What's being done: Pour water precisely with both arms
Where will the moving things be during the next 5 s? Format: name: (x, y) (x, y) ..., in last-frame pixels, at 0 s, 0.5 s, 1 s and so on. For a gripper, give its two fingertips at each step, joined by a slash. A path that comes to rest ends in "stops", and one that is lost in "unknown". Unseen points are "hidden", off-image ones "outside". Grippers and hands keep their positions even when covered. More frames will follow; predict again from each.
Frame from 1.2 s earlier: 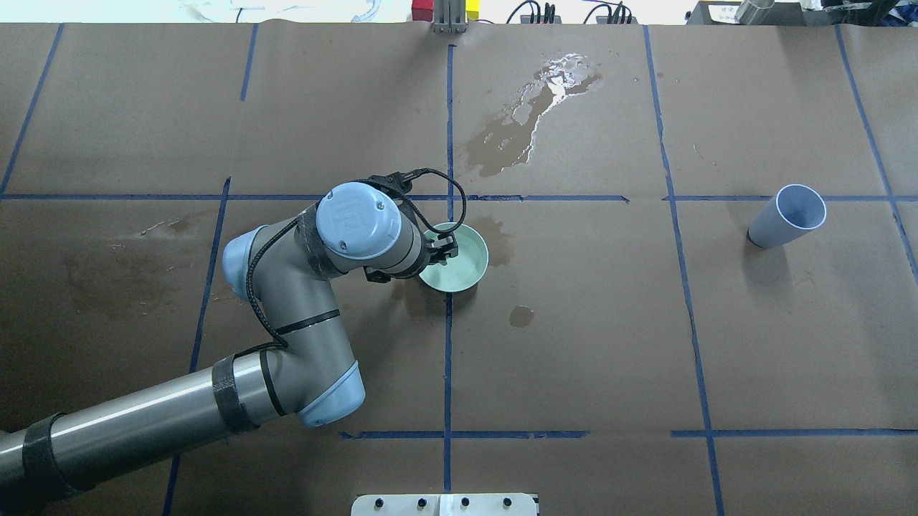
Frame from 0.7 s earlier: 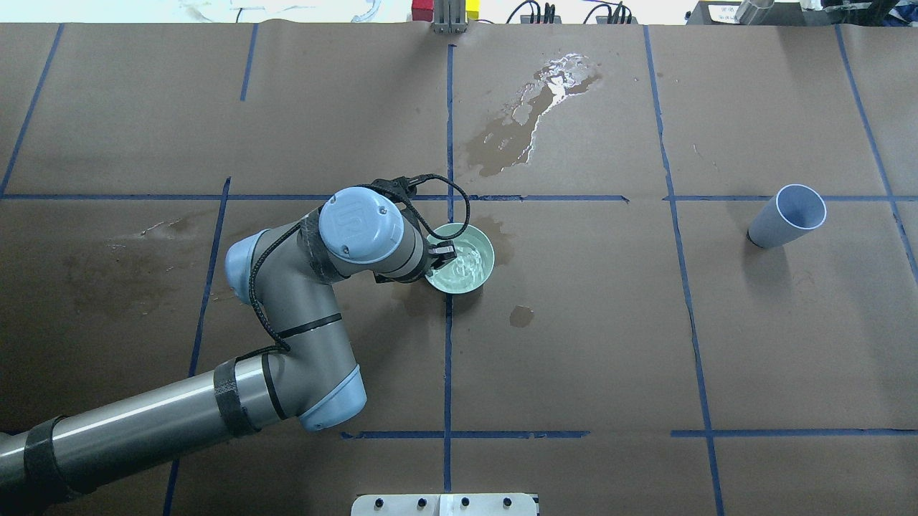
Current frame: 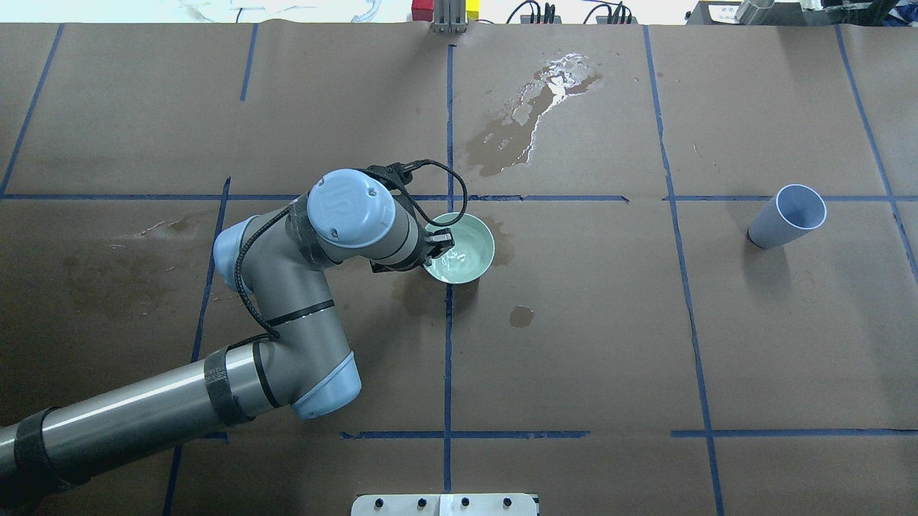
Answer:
light green bowl: (459, 249) (408, 222) (341, 201) (243, 199) (122, 211) (98, 221) (75, 231) (85, 241) (95, 251) (102, 258) (102, 258)
robot's left gripper: (423, 261)/(425, 260) (381, 234)/(383, 233) (284, 207)/(285, 207) (174, 203)/(175, 203) (71, 216)/(73, 216) (31, 233)/(32, 233) (49, 235)/(50, 235) (68, 250)/(69, 250) (73, 258)/(78, 258) (60, 254)/(90, 254) (25, 235)/(68, 239)

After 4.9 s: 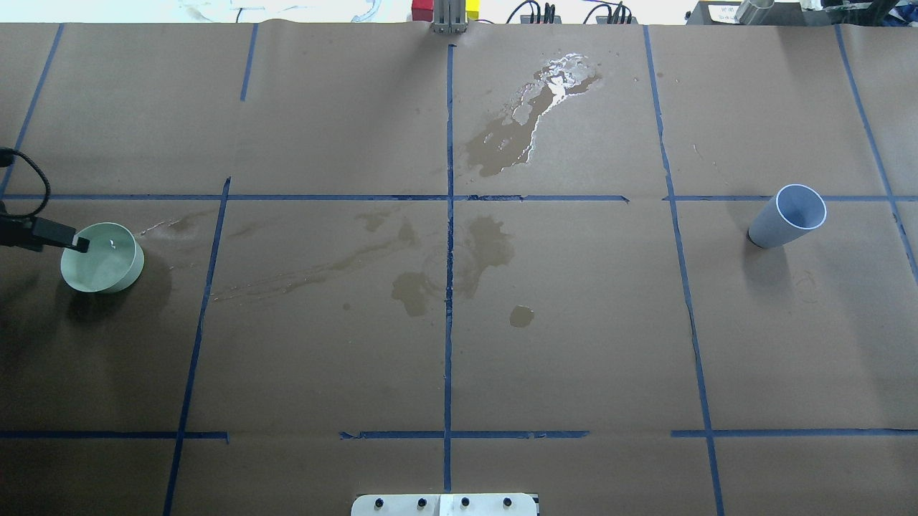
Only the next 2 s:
robot's left gripper: (41, 244)/(83, 246) outside outside outside outside

